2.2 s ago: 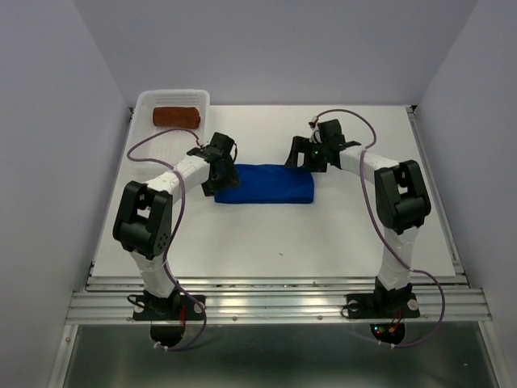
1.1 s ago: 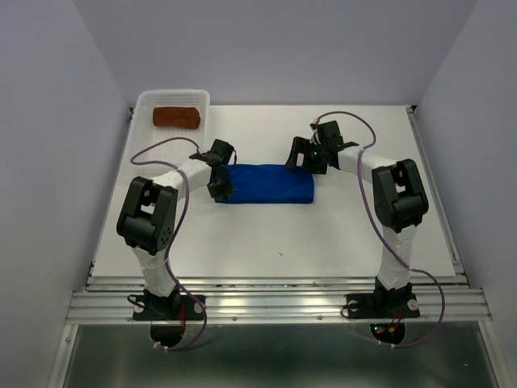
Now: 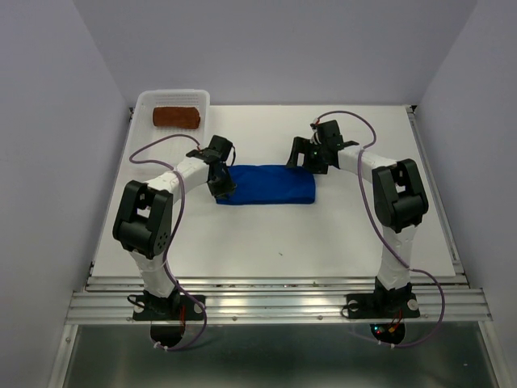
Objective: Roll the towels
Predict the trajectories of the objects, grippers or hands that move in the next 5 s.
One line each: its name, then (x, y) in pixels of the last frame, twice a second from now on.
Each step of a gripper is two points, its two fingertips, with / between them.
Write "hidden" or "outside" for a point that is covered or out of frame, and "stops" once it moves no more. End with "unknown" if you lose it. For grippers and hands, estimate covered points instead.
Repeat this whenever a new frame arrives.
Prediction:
blue towel: (267, 185) (267, 185) (265, 185) (261, 186) (260, 187) (260, 187) (267, 186) (280, 190) (290, 193) stops
robot's left gripper: (227, 197)/(232, 196) (228, 192)/(228, 192) (221, 183)/(221, 183) (211, 206)/(216, 204) (210, 180)/(224, 174) (223, 179)/(235, 175) (233, 166)/(242, 162) (289, 158)/(298, 157) (294, 156)/(315, 154) (270, 140)/(295, 138) (247, 188)/(272, 184)
robot's right gripper: (288, 167)/(309, 171) (288, 168)/(309, 172) (289, 168)/(311, 172) (290, 171)/(312, 174) (286, 162)/(307, 163) (278, 186)/(297, 188) (285, 200)/(305, 201) (266, 241)/(284, 232) (260, 241)/(280, 229) (274, 221)/(297, 217) (279, 232)/(300, 231)

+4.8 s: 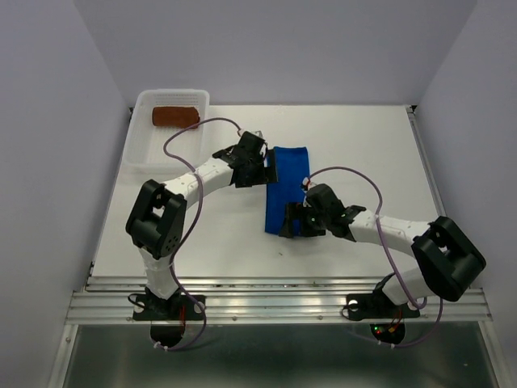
blue towel: (288, 191) (288, 191) (288, 191) (288, 191) (284, 193) (278, 195) (277, 198) (276, 199) (277, 196) stops
robot's left gripper: (253, 184)/(277, 181) (241, 197)/(265, 191) (256, 225)/(273, 219) (268, 231)/(268, 231) (258, 230)/(258, 230) (247, 228)/(247, 228) (244, 227)/(244, 227) (237, 226)/(252, 218) (234, 218)/(253, 208) (242, 219)/(260, 211) (242, 224)/(260, 218)
robot's right gripper: (278, 234)/(300, 233) (281, 213)/(302, 203) (290, 196)/(314, 185) (293, 198)/(318, 188) (281, 221)/(302, 203) (271, 253)/(283, 228) (275, 242)/(276, 238) (271, 237)/(271, 237) (275, 228)/(275, 228) (280, 221)/(280, 221) (280, 219)/(280, 219)

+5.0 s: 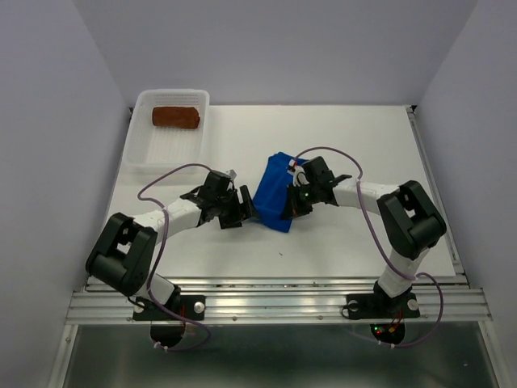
blue towel: (279, 192) (279, 192) (282, 188) (284, 188) (285, 187) (286, 189) (287, 194) (290, 194) stops
robot's left gripper: (242, 224)/(260, 217) (248, 216)/(262, 211) (250, 212)/(260, 208) (250, 212)/(260, 208) (250, 212)/(259, 208) (243, 214)/(261, 205) (242, 217)/(260, 208) (252, 216)/(268, 207) (262, 206)/(275, 199) (262, 201)/(270, 198) (259, 203)/(267, 200)
robot's right gripper: (280, 218)/(280, 218) (280, 219)/(287, 218) (289, 203)/(302, 195) (271, 222)/(280, 207) (278, 223)/(283, 213) (278, 223)/(278, 222) (278, 220)/(278, 219) (282, 219)/(283, 219) (284, 219)/(285, 220) (279, 208)/(291, 204) (272, 221)/(283, 207)

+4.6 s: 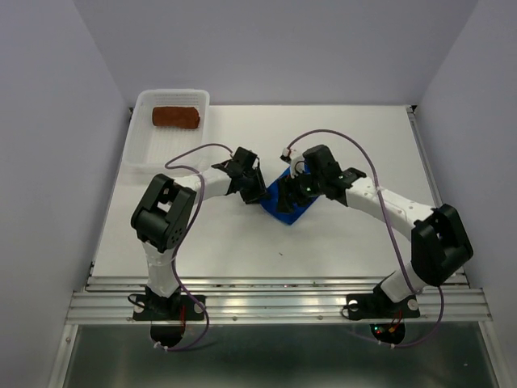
blue towel: (293, 193) (293, 193) (292, 193) (292, 194) (294, 199) (296, 204) (298, 206) (299, 206) (296, 209) stops
robot's left gripper: (262, 201)/(269, 198) (259, 203)/(267, 201) (259, 205)/(268, 202) (247, 205)/(266, 197) (247, 205)/(266, 197) (260, 210)/(278, 202) (270, 205)/(280, 201) (272, 203)/(277, 202) (265, 208)/(270, 207) (264, 211)/(270, 210) (251, 204)/(274, 197)
robot's right gripper: (274, 210)/(287, 202) (273, 224)/(284, 210) (281, 220)/(285, 215) (279, 225)/(281, 224) (281, 221)/(283, 221) (285, 222)/(287, 223) (286, 224)/(288, 224) (290, 214)/(301, 213) (274, 229)/(287, 215) (276, 235)/(284, 223) (279, 228)/(282, 225)

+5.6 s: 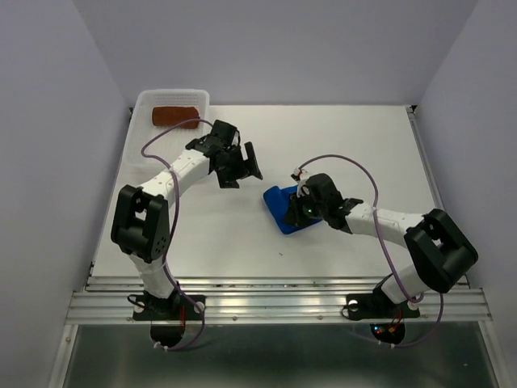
blue towel: (292, 209) (296, 208) (298, 208) (300, 206) (301, 206) (300, 205) (296, 204) (293, 205) (297, 205) (302, 206) (310, 208)
robot's left gripper: (240, 186)/(262, 178) (267, 199)/(288, 194) (272, 204)/(292, 200) (280, 200)/(289, 199) (279, 199)/(289, 197) (279, 200)/(289, 198) (272, 203)/(291, 198) (253, 188)/(273, 178) (252, 192)/(272, 182) (265, 197)/(285, 189) (281, 201)/(301, 195)
robot's right gripper: (281, 222)/(284, 221) (290, 220)/(292, 220) (295, 219)/(297, 220) (297, 213)/(304, 214) (287, 210)/(300, 202) (284, 222)/(298, 210) (296, 214)/(298, 213) (289, 216)/(291, 214) (291, 215)/(293, 214) (302, 213)/(303, 214) (314, 216)/(315, 217)

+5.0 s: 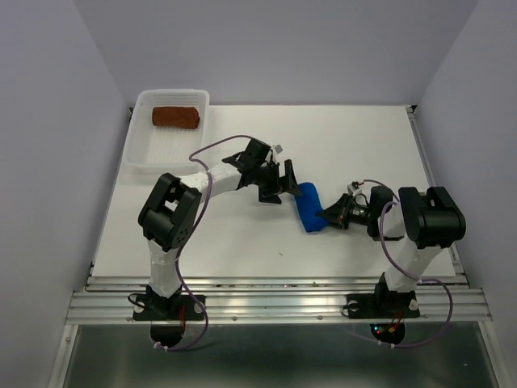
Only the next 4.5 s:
blue towel: (311, 209) (312, 209) (313, 209) (313, 209) (309, 203) (300, 190) (271, 155) (220, 122) (190, 113) (180, 116)
robot's left gripper: (282, 202)/(302, 196) (294, 206)/(312, 201) (297, 206)/(314, 200) (300, 207)/(313, 201) (310, 205)/(310, 205) (294, 187)/(295, 187) (268, 148)/(270, 147) (208, 117)/(210, 116) (179, 111)/(181, 109) (173, 116)/(174, 114)
robot's right gripper: (315, 216)/(315, 217) (316, 215)/(317, 217) (317, 216)/(317, 218) (318, 216)/(318, 218) (318, 215)/(319, 219) (329, 183)/(341, 187) (335, 168)/(350, 174) (335, 164)/(349, 171) (334, 159)/(348, 167) (333, 159)/(348, 168)

